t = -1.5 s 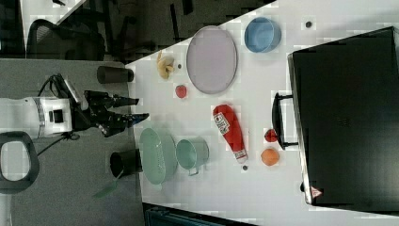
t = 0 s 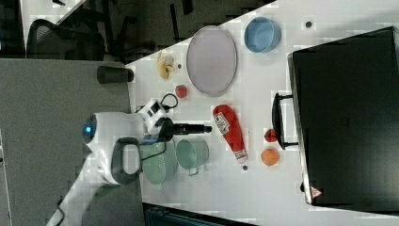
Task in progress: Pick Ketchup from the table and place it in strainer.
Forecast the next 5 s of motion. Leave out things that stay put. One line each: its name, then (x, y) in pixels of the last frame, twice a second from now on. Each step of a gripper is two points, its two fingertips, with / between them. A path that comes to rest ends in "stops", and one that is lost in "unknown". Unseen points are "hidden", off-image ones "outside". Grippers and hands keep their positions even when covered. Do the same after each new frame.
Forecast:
red ketchup bottle: (230, 130) (230, 130) (229, 128) (228, 125) (200, 130) (166, 137) (131, 144) (136, 152) (143, 155) (149, 155) (156, 155)
black robot gripper: (209, 129)/(212, 129) (220, 124)/(224, 123) (227, 126)/(231, 126) (235, 129)/(239, 128) (209, 135)/(213, 134) (175, 141)/(179, 140) (141, 148)/(145, 147) (144, 158)/(148, 157) (136, 153)/(142, 156) (119, 138)/(130, 150) (103, 124)/(117, 143)

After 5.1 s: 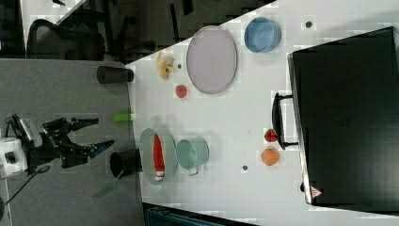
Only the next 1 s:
black robot gripper: (99, 120)/(114, 142) (130, 120)/(145, 149) (150, 120)/(163, 153)

